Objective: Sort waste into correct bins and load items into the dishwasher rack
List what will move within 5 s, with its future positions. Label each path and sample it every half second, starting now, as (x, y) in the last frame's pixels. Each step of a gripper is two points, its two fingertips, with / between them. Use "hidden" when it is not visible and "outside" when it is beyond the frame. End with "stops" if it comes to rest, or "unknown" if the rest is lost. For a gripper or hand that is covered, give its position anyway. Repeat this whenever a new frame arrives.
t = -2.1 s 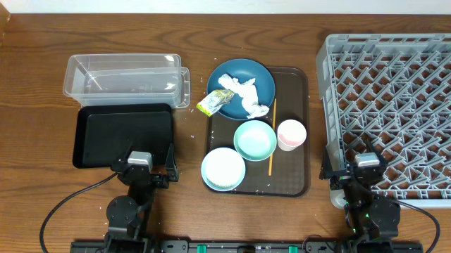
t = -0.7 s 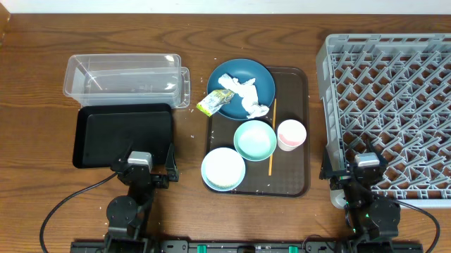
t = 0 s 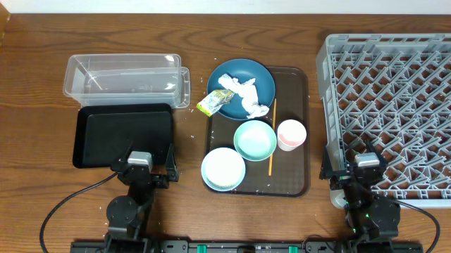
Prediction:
yellow-green snack wrapper: (215, 102) (215, 102) (215, 102) (215, 102) (215, 102) (215, 102) (215, 102) (215, 102) (215, 101) (215, 95) (208, 81)
robot's left gripper: (134, 142)/(171, 146) (134, 142)/(171, 146) (134, 143)/(171, 146) (137, 139)/(173, 140) (134, 138)/(171, 138) (133, 121)/(171, 120) (153, 91)/(187, 92) (180, 102)/(211, 105) (187, 101)/(215, 102) (197, 102)/(212, 103) (203, 102)/(208, 103)
robot's right gripper: (325, 146)/(364, 142) (325, 146)/(364, 141) (328, 143)/(368, 140) (339, 131)/(381, 131) (333, 101)/(376, 97) (322, 87)/(363, 78) (319, 81)/(360, 71) (317, 83)/(356, 73) stops

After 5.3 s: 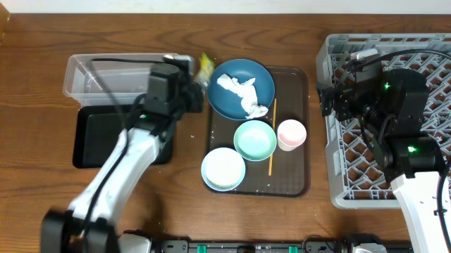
yellow-green snack wrapper: (204, 72) hidden (144, 82) (144, 82) (144, 82) (144, 82) hidden (144, 82) hidden (144, 82) (144, 82)
crumpled white napkin: (235, 85) (235, 85) (235, 85) (236, 85) (238, 86) (240, 87) (230, 95) (223, 101) (223, 101) (223, 101) (224, 106)
crumpled white napkin: (254, 105) (254, 105) (254, 105) (252, 105) (248, 107) (249, 109) (249, 110) (249, 110) (249, 110) (249, 110) (246, 116)
robot's left gripper: (191, 82)/(197, 82) (133, 65)/(150, 61) (177, 64)/(197, 63) (217, 66)/(244, 69) (219, 85)/(245, 85) (228, 86)/(238, 86) (213, 68)/(220, 68) (146, 63)/(153, 61) (177, 82)/(206, 78) (207, 92)/(236, 93) (216, 98)/(240, 100)

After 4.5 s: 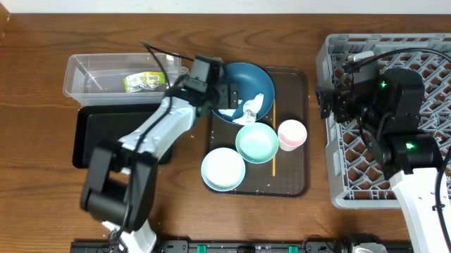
crumpled white napkin: (223, 101) (224, 106) (225, 108) (192, 94) (161, 82) (160, 80) (160, 80) (160, 80) (160, 80) hidden (159, 82)
crumpled white napkin: (249, 110) (246, 116) (244, 120) (244, 120) (244, 120) (244, 120) (242, 119) (241, 118) (240, 117) (188, 66) (154, 76)
robot's left gripper: (208, 93)/(237, 94) (217, 99)/(239, 101) (224, 98)/(231, 99) (189, 60)/(194, 60) (141, 66)/(169, 58) (194, 85)/(224, 86) (218, 102)/(246, 108) (228, 120)/(243, 123) (226, 110)/(227, 111) (163, 63)/(163, 62) (132, 69)/(148, 63)

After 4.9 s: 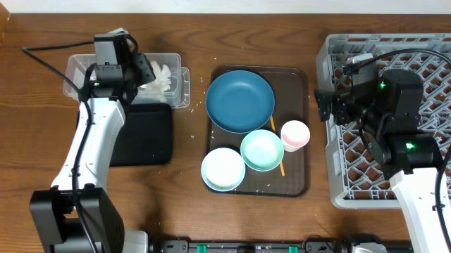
pink cup: (295, 136) (295, 136) (295, 136) (295, 136) (295, 136) (294, 135) (293, 134) (293, 134) (271, 90) (261, 80) (259, 76)
robot's left gripper: (133, 67)/(147, 62) (158, 94)/(176, 90) (164, 113)/(184, 110) (190, 106)/(210, 105) (256, 109)/(274, 118) (274, 122)/(291, 132) (281, 127)/(287, 131) (284, 127)/(284, 127) (255, 82)/(256, 82) (227, 63)/(228, 63) (248, 76)/(248, 76)
robot's right gripper: (315, 92)/(353, 83) (314, 92)/(351, 83) (301, 111)/(325, 105) (306, 105)/(338, 101) (341, 94)/(378, 100) (341, 94)/(378, 100) (341, 94)/(378, 101) (341, 95)/(378, 102) (338, 86)/(375, 91) (289, 95)/(306, 72) (270, 100)/(281, 71)

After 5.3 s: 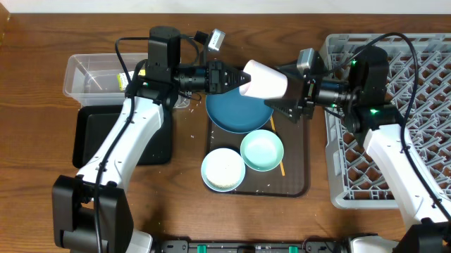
pink cup: (264, 80) (263, 80) (262, 80) (275, 78) (320, 72) (387, 60) hidden hidden hidden (450, 147) (450, 149)
robot's left gripper: (249, 77)/(249, 77) (249, 77)/(249, 77) (249, 77)/(249, 77) (233, 89)/(241, 87) (179, 101)/(194, 100) (169, 96)/(185, 95) stops
robot's right gripper: (264, 100)/(273, 71) (262, 98)/(270, 72) (263, 96)/(268, 76) (267, 91)/(277, 77) (316, 80)/(335, 78) (427, 88)/(449, 101) outside outside outside outside outside

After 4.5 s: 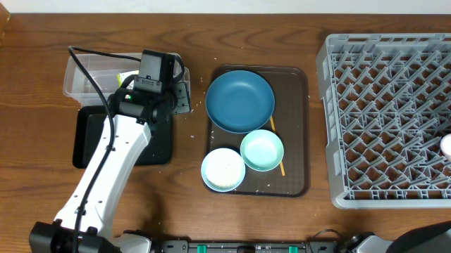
mint green bowl: (261, 150) (261, 150) (261, 150) (261, 150) (261, 150) (261, 150) (261, 149) (261, 149) (261, 148) (274, 123) (330, 68)
dark blue plate: (240, 101) (240, 101) (240, 101) (240, 101) (240, 101) (240, 101) (240, 100) (240, 99) (240, 98) (240, 93) (240, 91)
robot's right gripper: outside outside outside outside (363, 80)/(378, 87) (284, 100)/(303, 94) (271, 133)/(282, 128) (274, 140)/(280, 137) (277, 140)/(277, 140) (287, 122)/(287, 122) (358, 61)/(358, 61)

